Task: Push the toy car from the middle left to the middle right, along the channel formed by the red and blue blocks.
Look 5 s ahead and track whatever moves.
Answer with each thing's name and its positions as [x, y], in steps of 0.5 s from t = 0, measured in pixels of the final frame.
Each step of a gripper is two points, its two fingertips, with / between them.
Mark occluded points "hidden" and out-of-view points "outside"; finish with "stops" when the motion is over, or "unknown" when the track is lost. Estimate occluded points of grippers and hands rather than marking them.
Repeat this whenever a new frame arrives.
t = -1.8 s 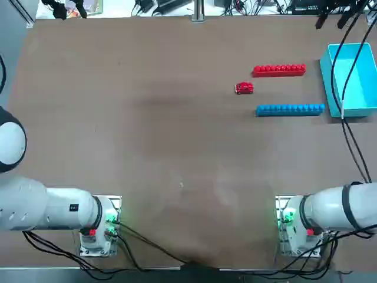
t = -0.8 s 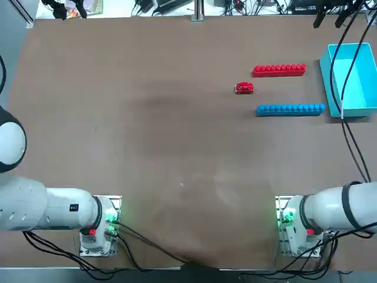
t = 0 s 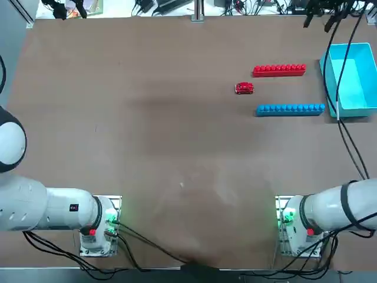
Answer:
right gripper: [305, 27]/[326, 31] [290, 30]/[309, 38] [280, 41]/[296, 52] [272, 49]/[285, 62] [266, 54]/[275, 68] [260, 59]/[267, 75] [255, 65]/[261, 80] [251, 71]/[256, 85] [248, 77]/[252, 91] [247, 80]/[251, 92] [246, 82]/[249, 94]

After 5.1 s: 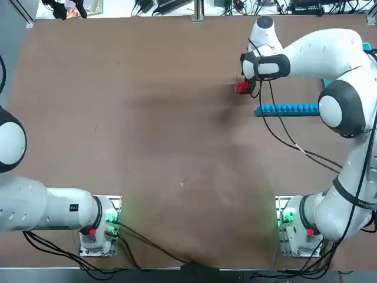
red toy car: [244, 88] [244, 88] [242, 88] [240, 88] [237, 88] [232, 88] [228, 88] [224, 88] [222, 88] [225, 88] [256, 86]
right gripper: [246, 82]/[249, 94] [246, 83]/[248, 93] [244, 83]/[246, 93] [242, 83]/[244, 93] [240, 83]/[242, 93] [235, 83]/[237, 93] [230, 83]/[232, 93] [226, 83]/[228, 93] [225, 83]/[227, 93] [223, 82]/[225, 92] [222, 75]/[225, 88]

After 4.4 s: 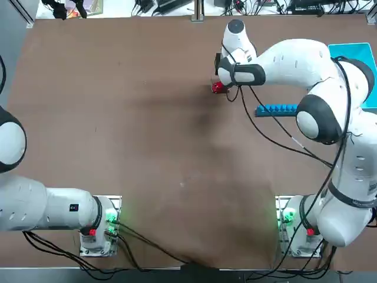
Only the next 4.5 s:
red toy car: [220, 88] [251, 86] [282, 84] [313, 83] stops
right gripper: [223, 83]/[225, 93] [222, 76]/[225, 88] [222, 70]/[225, 84] [221, 63]/[226, 79] [239, 46]/[249, 59] [260, 31]/[276, 40] [284, 22]/[303, 25] [301, 20]/[321, 20] [313, 19]/[335, 19] [319, 19]/[342, 18]

